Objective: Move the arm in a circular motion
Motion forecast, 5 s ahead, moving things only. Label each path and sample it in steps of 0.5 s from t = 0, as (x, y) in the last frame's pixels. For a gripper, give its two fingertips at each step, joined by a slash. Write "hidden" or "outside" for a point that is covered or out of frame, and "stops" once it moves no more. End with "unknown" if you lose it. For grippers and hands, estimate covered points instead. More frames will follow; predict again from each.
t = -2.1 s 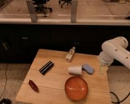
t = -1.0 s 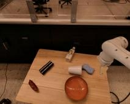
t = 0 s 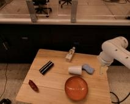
robot gripper: (101, 74)/(102, 75) (101, 74)/(102, 75) (101, 74)/(102, 75) (100, 73)/(101, 74) (98, 71)/(100, 71) (96, 70)/(98, 70) (95, 71)/(97, 71) (95, 72)/(96, 72) (92, 72)/(94, 72) (91, 71)/(93, 72) (92, 71)/(93, 71)

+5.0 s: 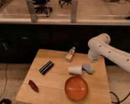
robot gripper: (92, 71)/(93, 71) (92, 72)/(93, 72) (91, 72)/(93, 72) (92, 72)/(93, 72) (93, 73)/(94, 73) (92, 73)/(93, 73) (91, 73)/(92, 73) (91, 72)/(93, 73) (93, 72)/(94, 73) (94, 73)/(95, 73) (94, 73)/(95, 73)

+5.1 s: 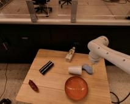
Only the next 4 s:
robot gripper: (94, 73)/(95, 73) (92, 73)/(94, 73) (92, 72)/(93, 72) (92, 72)/(94, 72) (93, 71)/(94, 71) (91, 70)/(92, 70) (92, 70)/(94, 70) (91, 71)/(93, 71) (92, 71)/(94, 71)

